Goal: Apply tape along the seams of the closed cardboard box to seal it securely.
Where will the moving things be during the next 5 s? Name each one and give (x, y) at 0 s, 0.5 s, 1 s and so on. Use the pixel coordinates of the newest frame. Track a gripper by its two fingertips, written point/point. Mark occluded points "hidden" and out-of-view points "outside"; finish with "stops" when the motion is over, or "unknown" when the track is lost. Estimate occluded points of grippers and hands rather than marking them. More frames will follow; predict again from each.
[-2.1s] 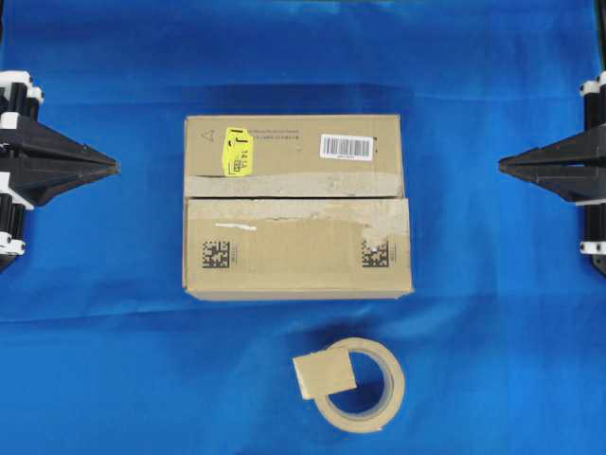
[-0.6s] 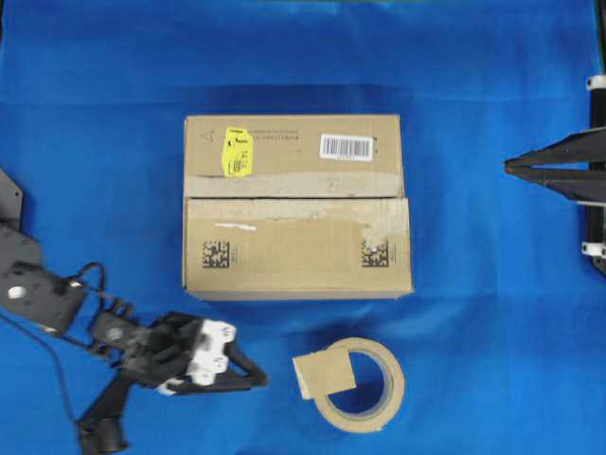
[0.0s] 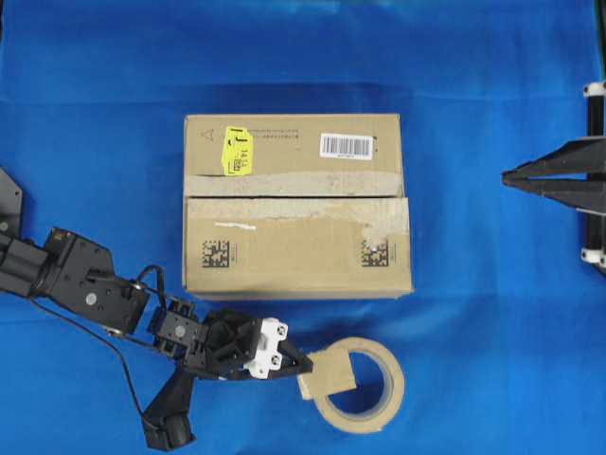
piece of tan tape: (325, 373) (323, 373) (318, 375) (334, 323) (342, 226) (323, 197) (313, 196) (302, 195) (296, 195) stops
robot's left gripper: (323, 381)/(303, 381) (312, 379)/(310, 379) (315, 382)/(313, 382) (328, 335)/(327, 335) (346, 211)/(344, 213) (309, 199)/(307, 201) (287, 200)/(285, 202) stops
robot's right gripper: (524, 188)/(523, 178) (518, 191)/(517, 181) (514, 192)/(513, 183) (510, 194)/(509, 184) (497, 198)/(496, 188) (485, 203)/(484, 193) (468, 205)/(467, 196) (411, 197)/(410, 188) (328, 208)/(327, 155) (306, 211)/(309, 168) (303, 207)/(306, 176)

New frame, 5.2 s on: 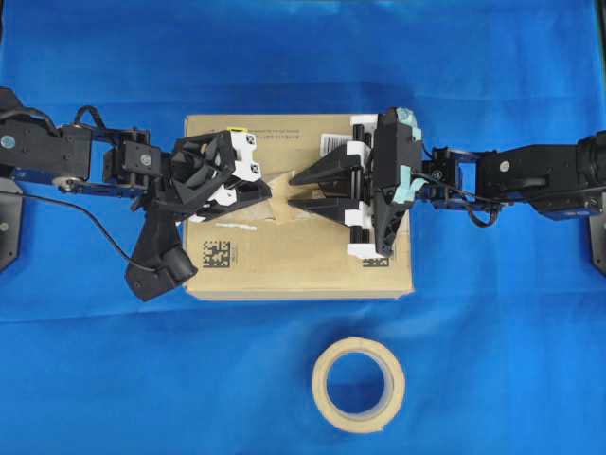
robot's left gripper: (284, 201)/(282, 203) (288, 196)/(267, 207) (302, 189)/(272, 204) (300, 198)/(262, 209) (286, 200)/(245, 209) (293, 200)/(253, 211) (300, 170)/(284, 207) (295, 195)/(294, 199) (310, 200)/(310, 204) (301, 199)/(301, 203) (270, 196)/(269, 200)
robot's right gripper: (303, 205)/(306, 175) (302, 203)/(306, 173) (303, 205)/(307, 174) (304, 205)/(308, 175) (304, 206)/(308, 176) (305, 206)/(309, 176) (321, 169)/(324, 148) (294, 157)/(295, 150) (282, 185)/(283, 178) (283, 186)/(284, 179) (310, 199)/(311, 192)

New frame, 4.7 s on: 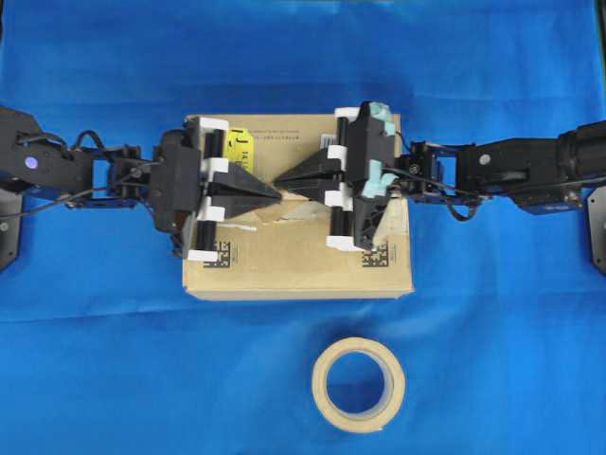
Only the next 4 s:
robot's left gripper: (287, 197)/(286, 201) (266, 196)/(266, 200) (297, 219)/(296, 223) (288, 223)/(287, 227) (263, 223)/(263, 227) (250, 220)/(249, 224) (160, 200)/(159, 205) (115, 207)/(114, 212) (112, 209)/(111, 214)
robot's right gripper: (289, 191)/(290, 184) (315, 198)/(316, 191) (291, 194)/(292, 187) (285, 207)/(286, 200) (299, 220)/(299, 212) (332, 214)/(332, 206) (441, 197)/(441, 188) (512, 207)/(512, 199) (513, 208)/(512, 200)

